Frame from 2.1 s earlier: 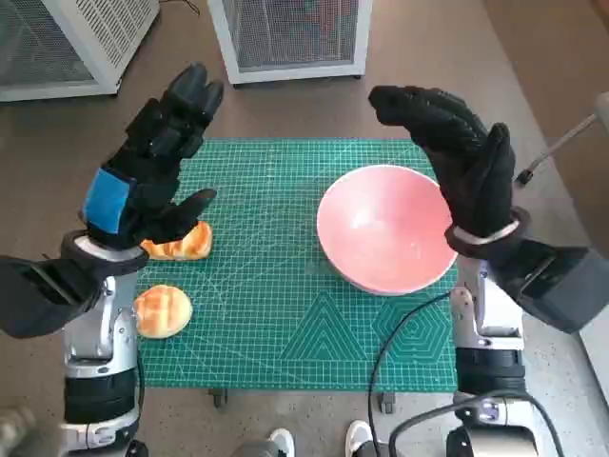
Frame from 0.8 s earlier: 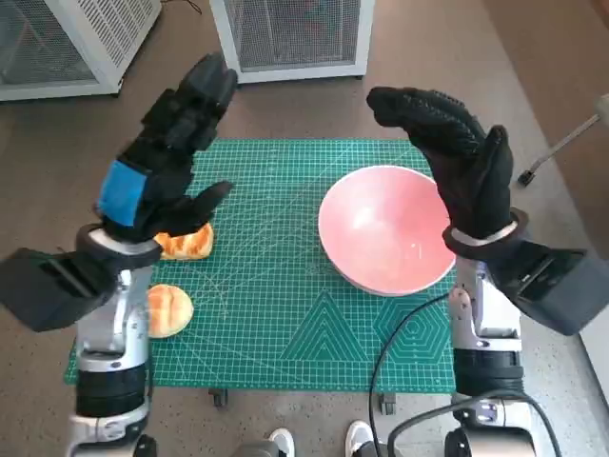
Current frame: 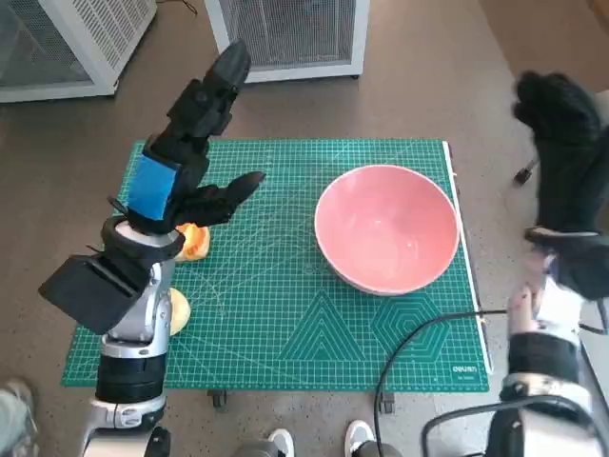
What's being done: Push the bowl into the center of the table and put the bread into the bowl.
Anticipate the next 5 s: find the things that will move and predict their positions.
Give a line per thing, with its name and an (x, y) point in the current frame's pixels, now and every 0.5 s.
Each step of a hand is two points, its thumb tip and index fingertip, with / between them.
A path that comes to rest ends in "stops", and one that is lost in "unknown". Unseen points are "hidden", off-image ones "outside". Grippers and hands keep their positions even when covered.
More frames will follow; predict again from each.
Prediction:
pink bowl: (387, 230) (387, 230) (386, 231) (376, 234) (351, 237) (326, 240) (306, 243) stops
hand on the left: (262, 175)/(242, 43) (265, 173)/(245, 41) (261, 170)/(241, 42) (256, 169)/(238, 41) (250, 172)/(232, 45) (245, 176)/(226, 49) (241, 178)/(222, 52) (237, 180)/(217, 54) (223, 180)/(198, 53) (199, 196)/(178, 66) (171, 225)/(161, 91)
hand on the right: (607, 126)/(523, 78) (594, 133)/(524, 113) (533, 148)/(486, 141) (479, 162)/(436, 160) (452, 157)/(410, 157) (424, 152)/(383, 154) (402, 148)/(361, 150) (413, 138)/(369, 139) (446, 107)/(387, 96) (476, 103)/(394, 78) (496, 126)/(390, 89)

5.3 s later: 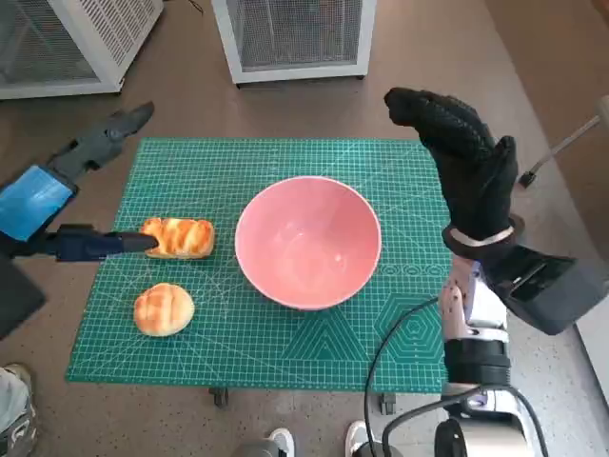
long ridged bread: (175, 239) (175, 239) (175, 239) (175, 239) (175, 239) (175, 239) (175, 239) (175, 239) (175, 238) (173, 237) (173, 223)
hand on the left: (155, 242)/(151, 106) (148, 251)/(165, 129) (146, 259)/(177, 151) (162, 259)/(184, 165) (172, 261)/(189, 179) (173, 264)/(192, 189) (174, 264)/(194, 198) (174, 263)/(194, 205) (175, 261)/(195, 213) (174, 260)/(192, 214) (174, 245)/(192, 201)
hand on the right: (508, 139)/(388, 96) (503, 140)/(387, 99) (498, 141)/(385, 101) (498, 140)/(385, 101) (497, 140)/(385, 102) (497, 141)/(385, 103) (499, 142)/(386, 103) (501, 143)/(387, 105) (504, 145)/(388, 106) (505, 147)/(388, 107) (504, 150)/(386, 111)

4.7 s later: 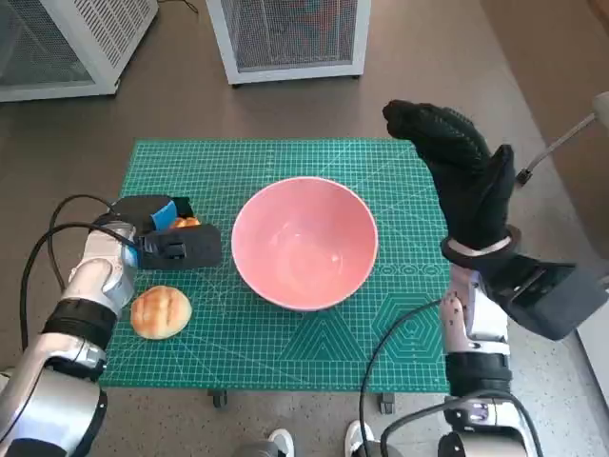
long ridged bread: (172, 237) (174, 200) (197, 170) (239, 177) (269, 194) (288, 209) (296, 230) (312, 237) (293, 249) (290, 256) (297, 250)
hand on the left: (173, 259)/(191, 215) (175, 222)/(193, 178) (193, 194)/(221, 145) (228, 199)/(269, 149) (253, 212)/(301, 167) (269, 224)/(323, 183) (269, 237)/(327, 177) (257, 236)/(312, 154) (207, 245)/(248, 149) (154, 277)/(186, 175) (129, 321)/(161, 217)

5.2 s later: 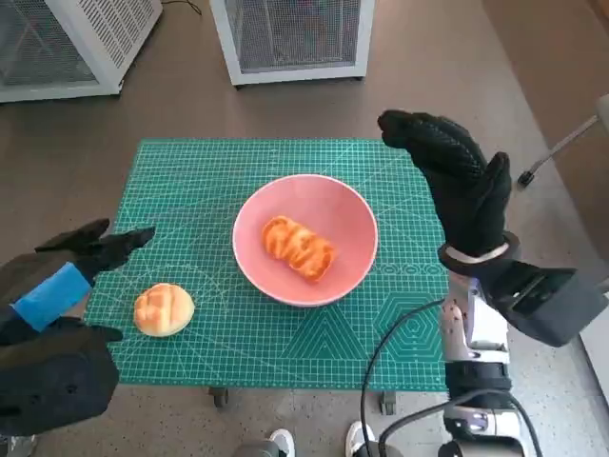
round bread bun: (162, 310) (162, 310) (162, 310) (162, 310) (162, 310) (162, 310) (162, 306) (163, 302) (160, 271) (176, 225) (238, 207)
hand on the left: (121, 335)/(153, 231) (126, 335)/(165, 248) (139, 337)/(176, 260) (152, 337)/(184, 264) (159, 336)/(188, 266) (163, 334)/(190, 270) (162, 329)/(189, 276) (162, 324)/(187, 283) (158, 294)/(185, 253) (167, 251)/(203, 200) (225, 230)/(267, 184)

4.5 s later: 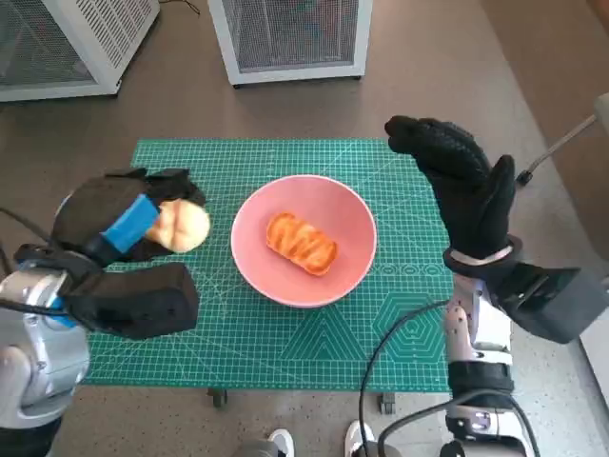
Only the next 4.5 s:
round bread bun: (176, 225) (238, 207) (286, 199) (302, 204) (313, 216) (329, 229) stops
hand on the left: (167, 251)/(203, 200) (225, 230)/(267, 184) (270, 218)/(317, 178) (285, 223)/(334, 183) (285, 230)/(339, 173) (283, 221)/(327, 134) (283, 195)/(287, 71) (246, 177)/(219, 49) (246, 179)/(217, 46) (253, 179)/(227, 45)
hand on the right: (507, 158)/(389, 124) (510, 156)/(390, 121) (514, 153)/(394, 119) (520, 153)/(398, 117) (522, 153)/(399, 117) (525, 151)/(401, 114) (531, 146)/(404, 108) (540, 126)/(402, 85) (538, 111)/(400, 70) (532, 102)/(394, 63)

